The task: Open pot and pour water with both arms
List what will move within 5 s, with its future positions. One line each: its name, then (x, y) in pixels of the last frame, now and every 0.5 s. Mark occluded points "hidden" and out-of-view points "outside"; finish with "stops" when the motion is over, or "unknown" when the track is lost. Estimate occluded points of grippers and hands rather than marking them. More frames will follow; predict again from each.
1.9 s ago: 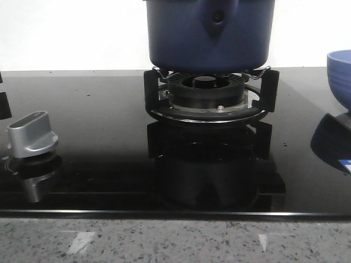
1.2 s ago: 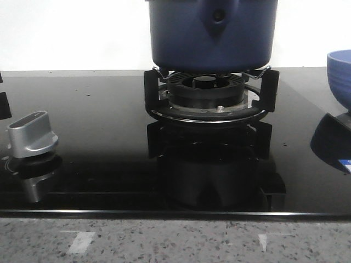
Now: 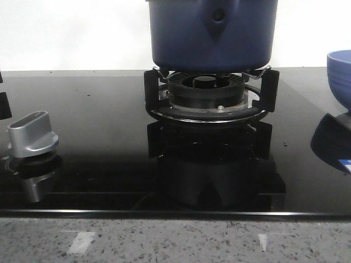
light blue bowl: (340, 79) (340, 79) (340, 79) (340, 79) (339, 79) (338, 79) (338, 67) (338, 31) hidden hidden hidden

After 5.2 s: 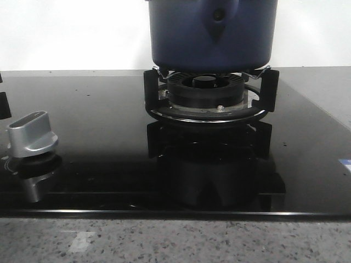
light blue bowl: hidden hidden hidden hidden hidden hidden hidden hidden hidden (338, 66) (340, 79)

